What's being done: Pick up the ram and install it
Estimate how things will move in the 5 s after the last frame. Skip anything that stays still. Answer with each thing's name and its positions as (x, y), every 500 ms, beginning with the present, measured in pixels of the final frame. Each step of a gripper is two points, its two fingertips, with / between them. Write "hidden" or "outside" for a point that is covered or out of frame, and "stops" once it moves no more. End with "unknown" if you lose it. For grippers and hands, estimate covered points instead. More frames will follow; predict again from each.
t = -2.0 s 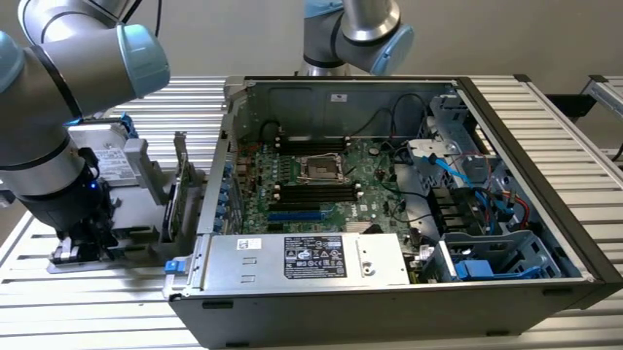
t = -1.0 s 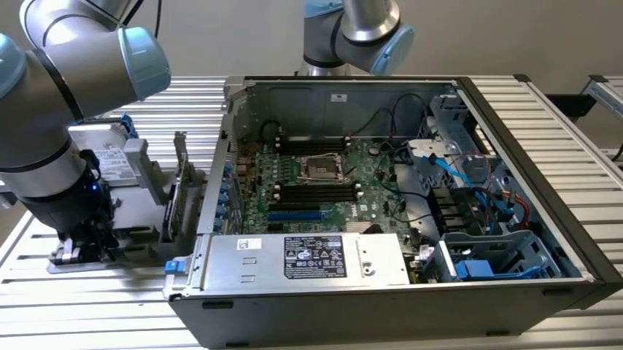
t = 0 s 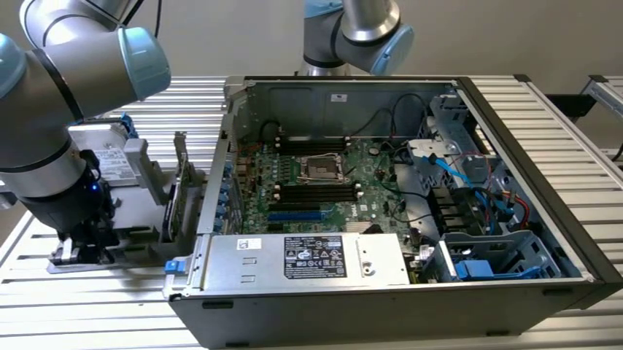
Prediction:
green RAM stick: (104, 253) (104, 253) (104, 253) (104, 253) (104, 253) (104, 253) (103, 252) (102, 250) (101, 248) (98, 245) (95, 242)
gripper: (110, 245)/(105, 262) (109, 250)/(107, 258) (108, 253)/(107, 255) (108, 253)/(107, 255) (108, 253)/(107, 255) (108, 253)/(107, 255) (108, 252)/(107, 255) (107, 251)/(106, 253) (105, 248)/(104, 250) (104, 245)/(103, 248) (103, 243)/(102, 245)

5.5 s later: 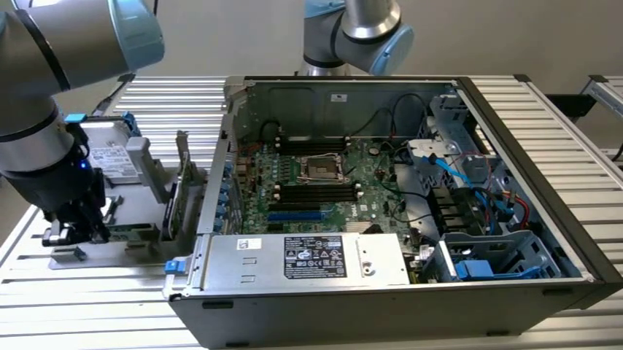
green RAM stick: (92, 239) (84, 231) (78, 224) (76, 216) (77, 210) (80, 205) (83, 201) (88, 197) (94, 194) (103, 189) (108, 183)
gripper: (101, 238)/(100, 240) (96, 231)/(95, 233) (90, 223)/(89, 225) (87, 216)/(86, 218) (87, 210)/(86, 212) (90, 206)/(89, 209) (92, 202)/(92, 204) (97, 197)/(96, 200) (102, 193)/(101, 195) (112, 189)/(111, 192) (117, 184)/(117, 186)

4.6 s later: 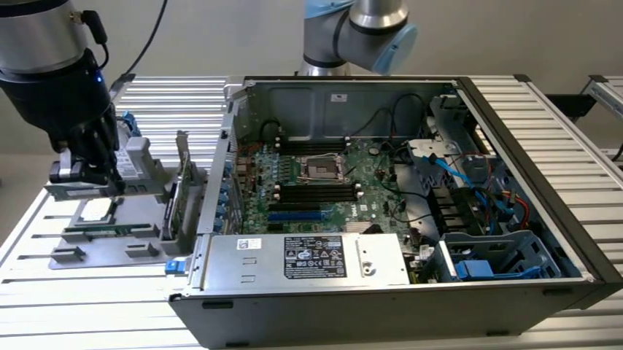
green RAM stick: (105, 189) (109, 182) (114, 175) (119, 167) (131, 163) (143, 160) (156, 156) (169, 152) (186, 151) (204, 151) (225, 149)
gripper: (114, 189)/(113, 191) (118, 182)/(118, 184) (124, 175)/(123, 178) (130, 168)/(130, 170) (136, 158)/(136, 161) (150, 155)/(149, 157) (165, 154)/(165, 156) (181, 153)/(180, 155) (198, 152)/(198, 154) (216, 151)/(216, 153) (236, 150)/(236, 152)

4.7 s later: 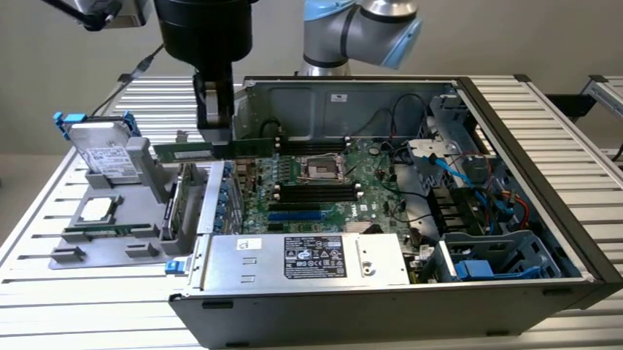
green RAM stick: (214, 150) (233, 149) (250, 145) (265, 141) (277, 140) (290, 139) (303, 138) (312, 139) (316, 143) stops
gripper: (224, 150)/(224, 153) (243, 149)/(243, 151) (261, 147)/(262, 149) (274, 141)/(274, 143) (285, 135)/(285, 137) (296, 132)/(296, 134) (310, 135)/(310, 137) (319, 139)/(319, 141) (323, 144)/(323, 145) stops

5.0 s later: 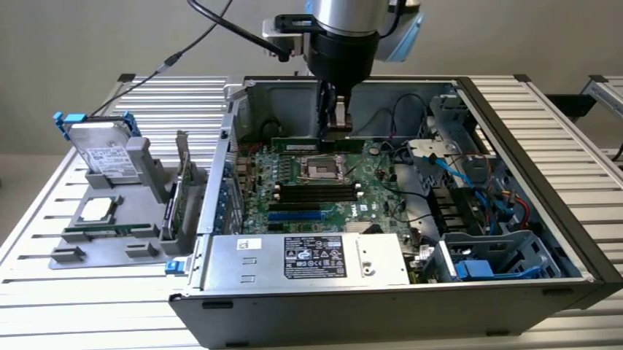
green RAM stick: (317, 146) (319, 142) (321, 138) (322, 135) (324, 131) (324, 132) (324, 134) (323, 137) (323, 139) (322, 143) (321, 147)
gripper: (324, 146)/(324, 148) (323, 140)/(324, 142) (326, 135)/(326, 137) (330, 131)/(331, 133) (331, 131)/(331, 133) (331, 131)/(331, 133) (331, 131)/(331, 133) (330, 135)/(331, 137) (329, 140)/(330, 142) (328, 144)/(328, 146) (326, 148)/(326, 150)

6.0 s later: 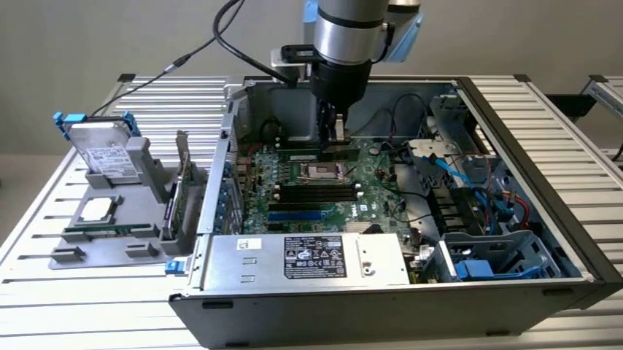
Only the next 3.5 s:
green RAM stick: (318, 156) (318, 159) (318, 163) (318, 166) (317, 170) (317, 174) (317, 177) (317, 180)
gripper: (323, 156)/(324, 157) (323, 159)/(323, 161) (323, 163)/(323, 165) (323, 167)/(323, 169) (323, 171)/(323, 172) (323, 174)/(323, 176) (323, 177)/(323, 179) (323, 180)/(323, 182)

